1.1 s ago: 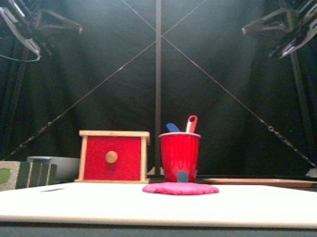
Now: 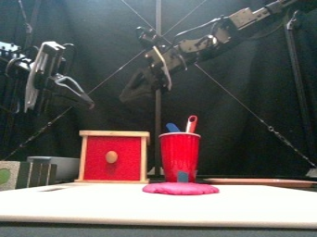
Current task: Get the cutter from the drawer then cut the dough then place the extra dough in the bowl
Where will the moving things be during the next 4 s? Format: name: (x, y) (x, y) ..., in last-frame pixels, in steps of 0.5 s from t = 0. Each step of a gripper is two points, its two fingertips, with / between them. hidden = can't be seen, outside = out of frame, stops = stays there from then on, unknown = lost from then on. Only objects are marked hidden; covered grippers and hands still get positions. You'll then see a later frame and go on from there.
red drawer with wooden knob: (113, 158) (113, 158) (113, 158) (113, 158) (113, 158) (113, 158) (110, 158) (107, 158) (104, 157)
left gripper: (93, 105)/(91, 107) (102, 131)/(99, 133) (110, 145)/(107, 149) (117, 149)/(103, 162) (120, 157)/(107, 168) (119, 158)/(111, 167) (117, 158)/(108, 168) (114, 157)/(104, 168) (112, 157)/(101, 169)
right gripper: (120, 98)/(123, 100) (113, 128)/(116, 130) stops

